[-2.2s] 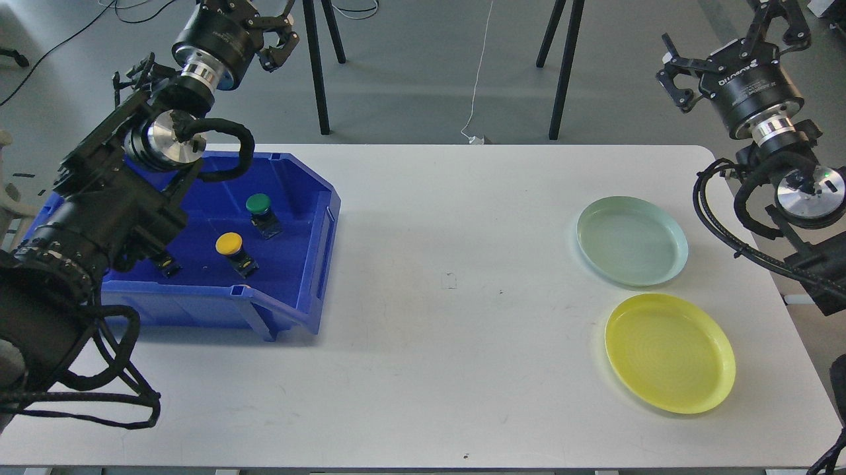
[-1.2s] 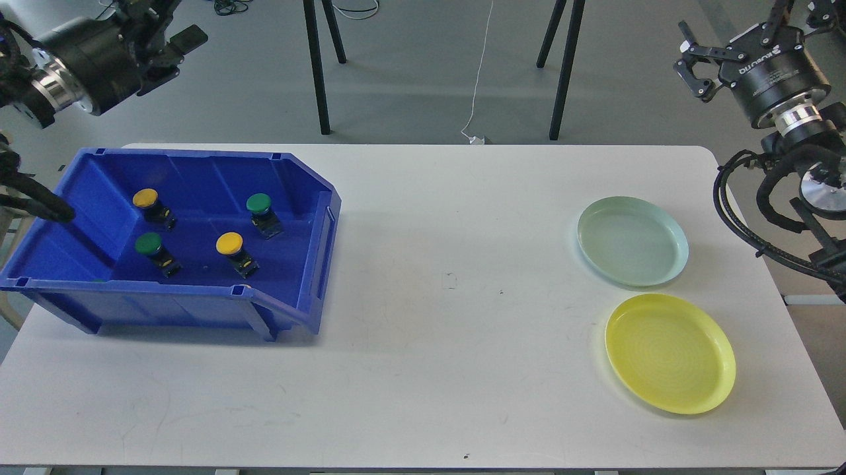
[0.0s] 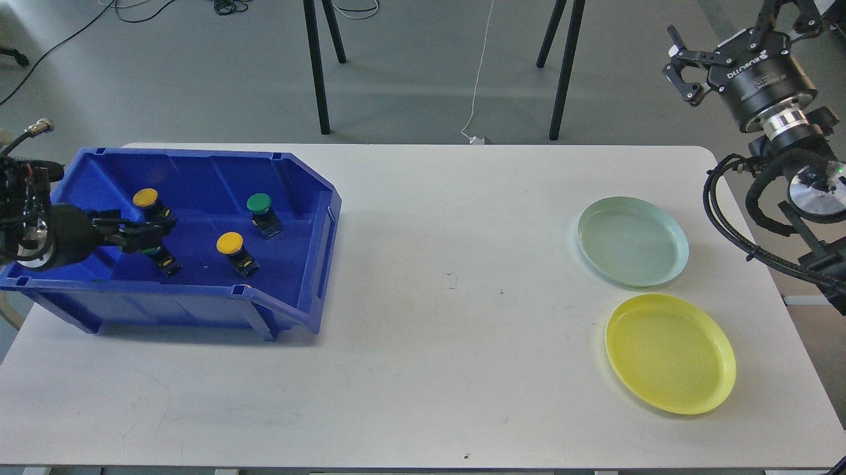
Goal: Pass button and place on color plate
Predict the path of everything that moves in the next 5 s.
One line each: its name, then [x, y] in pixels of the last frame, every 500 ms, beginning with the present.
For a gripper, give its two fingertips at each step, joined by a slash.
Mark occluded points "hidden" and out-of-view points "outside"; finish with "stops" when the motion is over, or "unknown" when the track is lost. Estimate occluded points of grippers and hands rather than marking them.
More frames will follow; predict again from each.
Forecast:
green push button: [157, 255] [158, 255] [160, 255] [164, 250] [190, 138] [254, 41] [494, 58] [530, 72] [540, 81] [545, 83] [551, 83]
robot's left gripper: [161, 232]/[114, 223] [169, 248]/[123, 239] [162, 252]/[137, 247] [161, 248]/[145, 244] [133, 177]/[116, 172] [249, 6]/[239, 7] [483, 34]/[472, 37] [517, 66]/[506, 70] [527, 74]/[516, 77] [534, 74]/[511, 80] [541, 67]/[501, 80]
robot's right gripper: outside/[675, 23] outside/[679, 22] outside/[676, 23] outside/[677, 20] outside/[685, 15] outside/[710, 2] [678, 22]/[624, 81] [589, 62]/[547, 117] [564, 62]/[538, 99] [550, 72]/[542, 83] [555, 68]/[547, 80]

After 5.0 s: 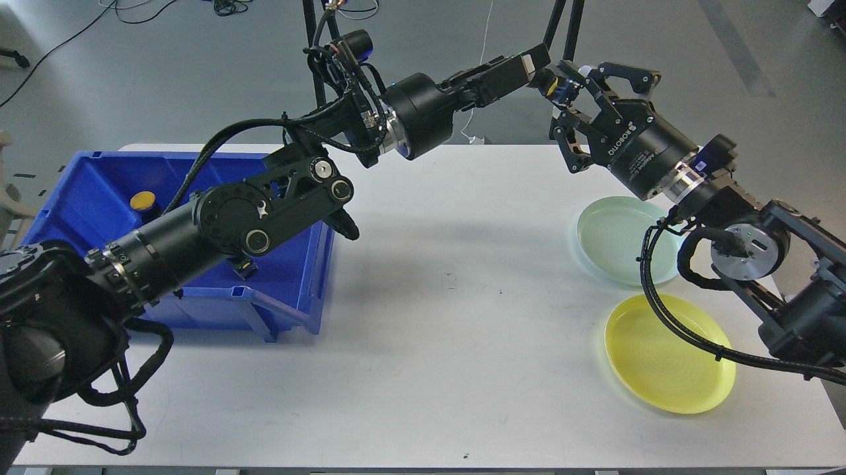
green push button: [551, 83] [627, 170] [648, 230] [619, 264] stops
yellow push button: [237, 255] [237, 255] [237, 255] [237, 255] [237, 255] [237, 255] [237, 255] [237, 255] [237, 247] [237, 238] [237, 212]
robot's left gripper: [540, 65]/[501, 79] [498, 27]/[467, 57] [492, 28]/[462, 57] [483, 17]/[455, 50] [391, 35]/[363, 55] [259, 191]/[223, 168] [248, 245]/[213, 222] [249, 249]/[218, 226] [237, 257]/[217, 242] [238, 252]/[224, 242] [221, 208]/[207, 197]
robot's right gripper: [557, 68]/[550, 80] [648, 167]/[645, 176] [670, 201]/[664, 230] [739, 130]/[712, 177] outside/[815, 58] outside/[801, 84] outside/[795, 86] outside/[784, 89] stops

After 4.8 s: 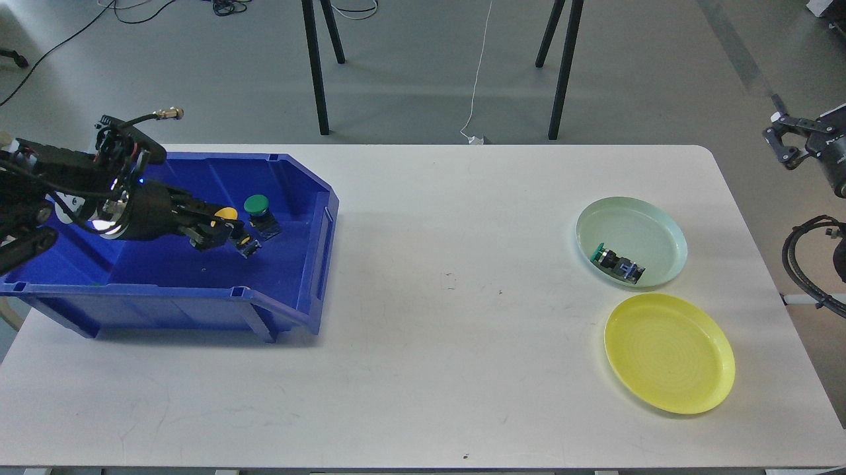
yellow push button: [237, 232] [336, 158] [471, 95] [519, 109] [524, 113] [526, 115] [556, 138] [637, 222] [673, 318] [665, 317] [658, 317]
robot's left gripper: [235, 230]/[221, 219] [279, 98]/[266, 92] [469, 95]/[456, 93] [501, 105]/[488, 104] [508, 110]/[494, 109] [513, 113]/[488, 110] [507, 74]/[470, 80] outside/[427, 41] outside/[423, 42] [436, 6]/[420, 48] outside/[408, 31]
robot's right gripper: outside/[781, 92] outside/[778, 87] [685, 50]/[636, 105] [556, 102]/[526, 153] [533, 104]/[519, 127] [526, 107]/[521, 116] [553, 113]/[548, 123] [654, 218]/[652, 227] [686, 309]/[685, 319] [706, 301]/[701, 349] [787, 135]/[744, 196]

